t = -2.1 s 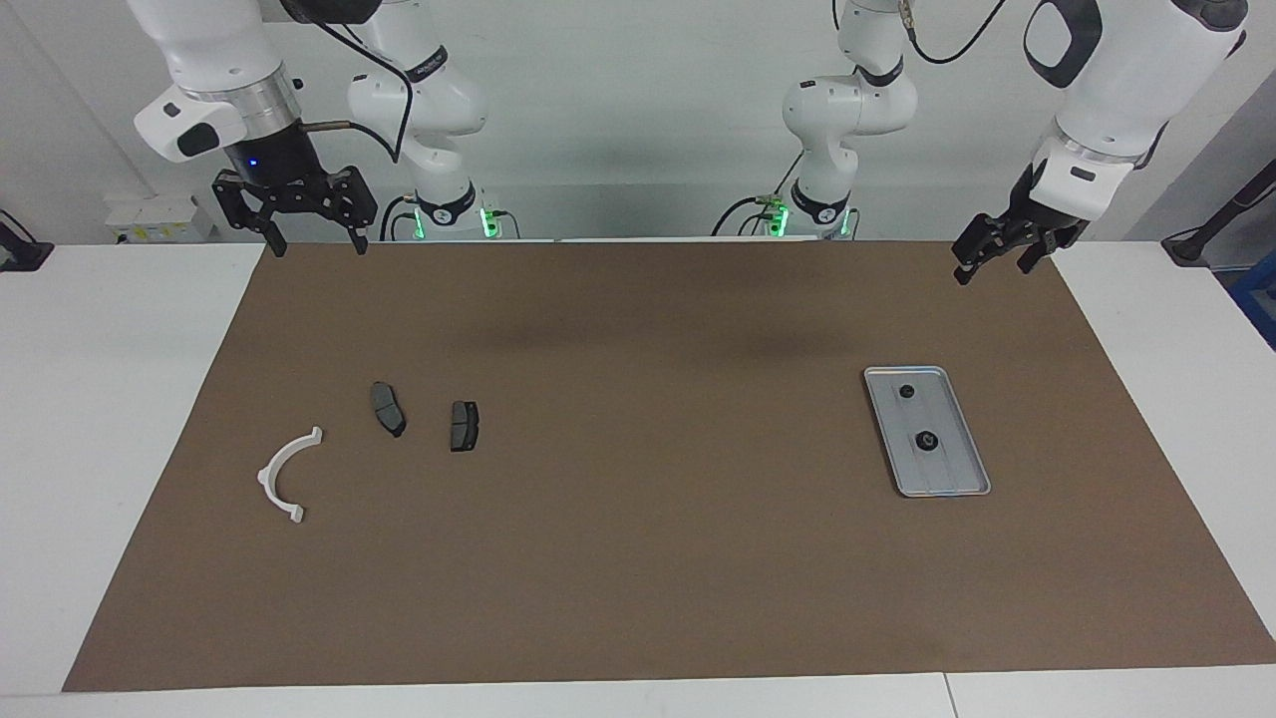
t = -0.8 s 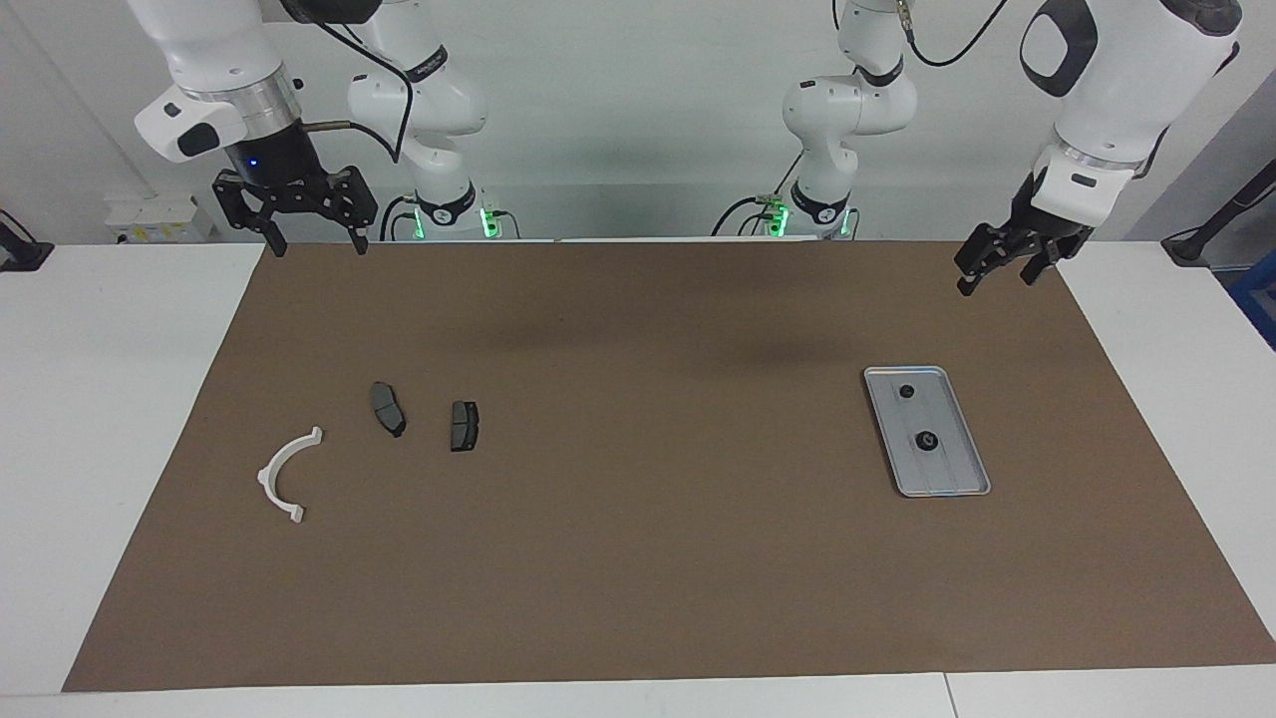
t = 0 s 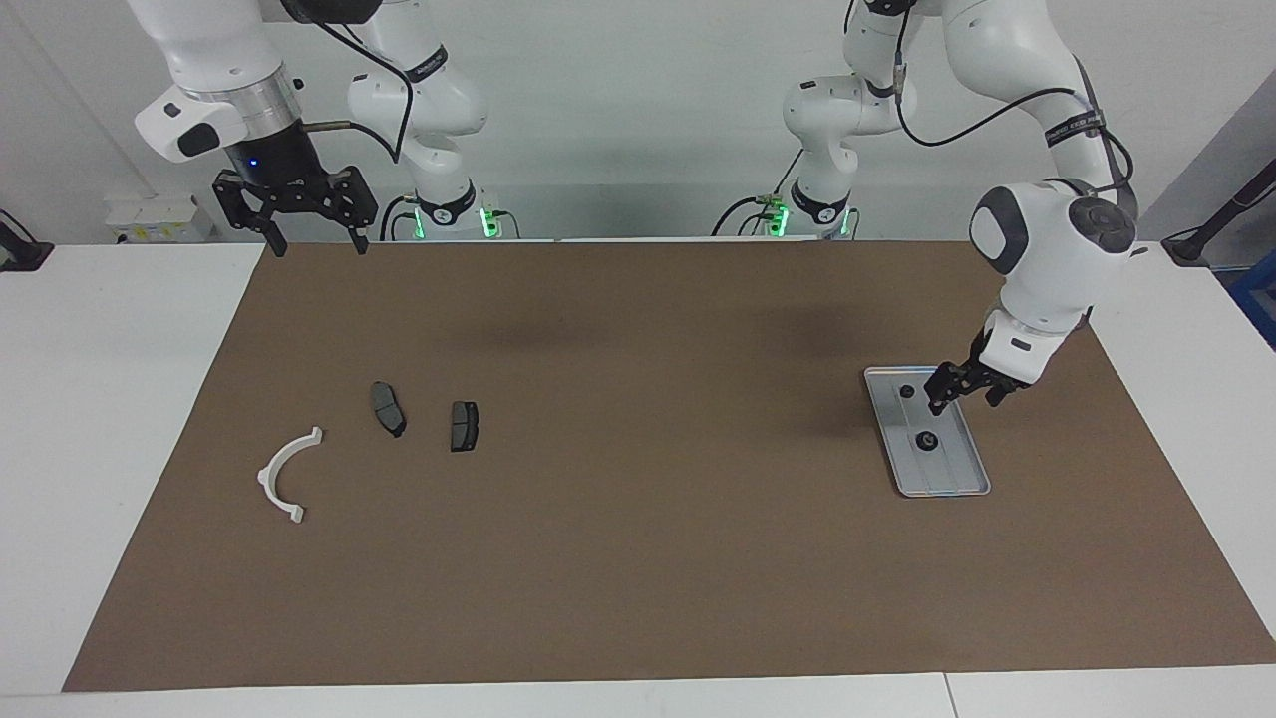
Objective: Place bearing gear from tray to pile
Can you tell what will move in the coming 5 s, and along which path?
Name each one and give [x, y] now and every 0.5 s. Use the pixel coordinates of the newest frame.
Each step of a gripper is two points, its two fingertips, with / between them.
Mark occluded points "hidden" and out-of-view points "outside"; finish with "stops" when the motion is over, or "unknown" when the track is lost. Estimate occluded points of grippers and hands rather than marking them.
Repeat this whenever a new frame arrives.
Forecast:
larger black bearing gear: [927, 441] [927, 441] [927, 441] [927, 441] [927, 441] [911, 439] [854, 435] [771, 431] [710, 429] stops
robot's left gripper: [940, 410]/[992, 401] [914, 425]/[963, 417] [914, 438]/[954, 431] [912, 445]/[947, 439] [916, 446]/[943, 441] [920, 447]/[937, 444] [799, 433]/[817, 426] [707, 435]/[724, 427] [706, 436]/[722, 428] [702, 438]/[724, 427] [794, 431]/[843, 413]

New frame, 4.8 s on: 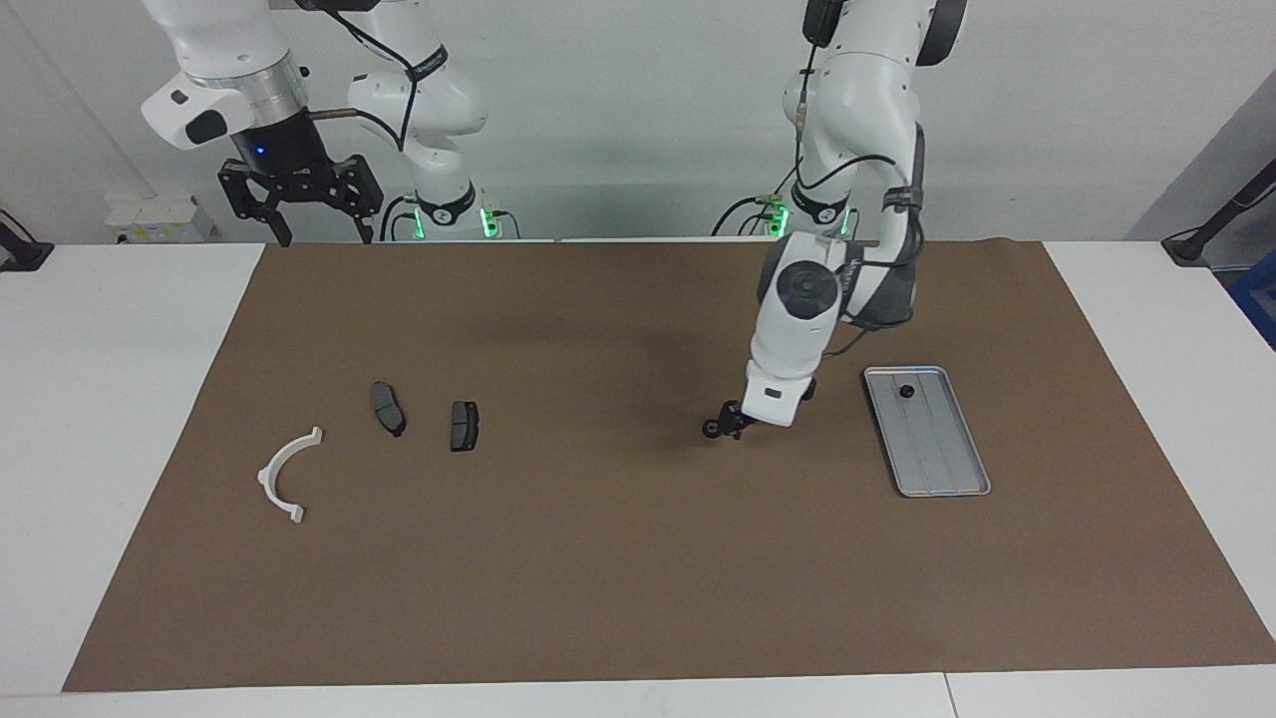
larger black bearing gear: [712, 429] [712, 429] [712, 429] [712, 429] [712, 429] [712, 429] [712, 429] [712, 429] [712, 429] [712, 429] [662, 439]
robot's left gripper: [739, 437]/[784, 417] [885, 413]/[937, 405] [883, 401]/[932, 395] [904, 391]/[950, 383] [903, 397]/[937, 391] [899, 396]/[932, 389] [895, 397]/[924, 391] [895, 397]/[924, 391] [894, 400]/[922, 394] [901, 399]/[912, 396] [906, 401]/[917, 398]
robot's right gripper: [290, 242]/[366, 239] [380, 233]/[451, 235] [533, 280]/[595, 290] [634, 345]/[689, 358] [676, 397]/[729, 412] [686, 413]/[737, 428] [690, 414]/[741, 429] [693, 419]/[740, 432] [689, 423]/[734, 436] [703, 430]/[722, 435] [662, 441]/[682, 447]

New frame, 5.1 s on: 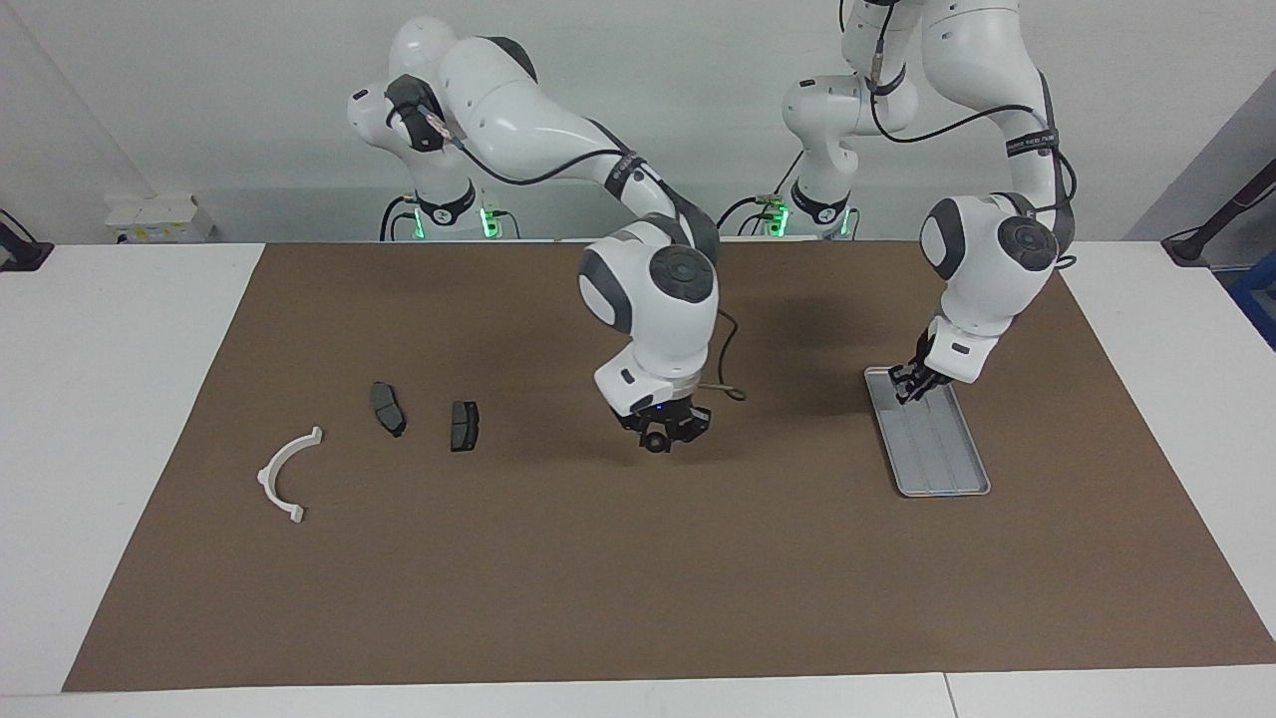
larger black bearing gear: [654, 441] [463, 470] [406, 519] [405, 535] stops
smaller black bearing gear: [905, 395] [783, 410] [713, 427] [695, 428] stops
robot's left gripper: [904, 402]/[916, 399] [784, 416]/[795, 411] [696, 438]/[708, 432] [691, 435]/[702, 430] [686, 439]/[709, 428] [818, 404]/[861, 375] [922, 305]/[974, 285] [946, 307]/[998, 289] [936, 300]/[988, 285] [941, 295]/[996, 283] [941, 289]/[995, 277]
robot's right gripper: [642, 443]/[664, 447] [447, 473]/[473, 469] [378, 532]/[402, 526] [398, 543]/[421, 536] [392, 543]/[432, 532] [412, 488]/[476, 474] [582, 394]/[640, 402] [659, 378]/[711, 388] [657, 399]/[708, 411] [666, 413]/[717, 424] [670, 422]/[713, 432]

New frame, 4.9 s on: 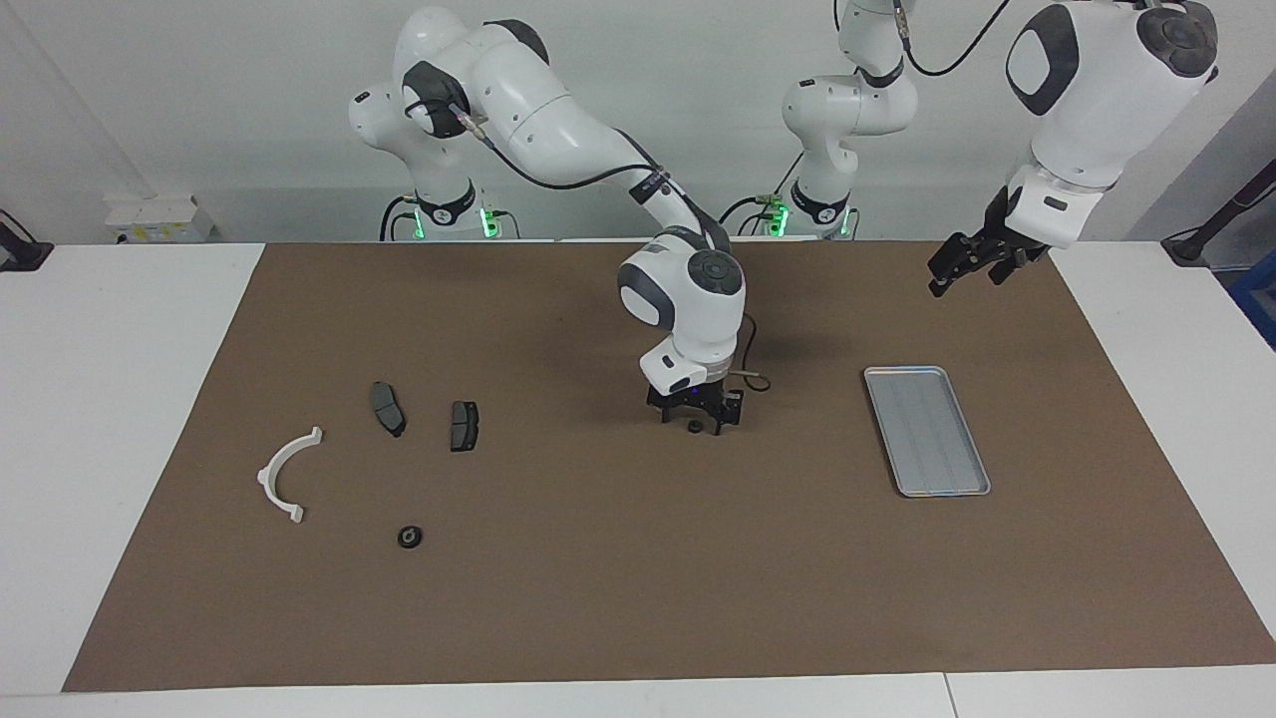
smaller black bearing gear: [694, 427] [694, 427] [667, 441] [552, 469] [513, 491] [486, 511] [476, 519] stops
robot's right gripper: [667, 420]/[716, 432] [684, 429]/[704, 433] [667, 442]/[681, 445] [541, 474]/[557, 474] [461, 519]/[477, 517] [468, 525]/[483, 522] [462, 525]/[495, 519] [444, 520]/[505, 510] [429, 520]/[491, 511] [381, 437]/[451, 431] [321, 292]/[398, 287]

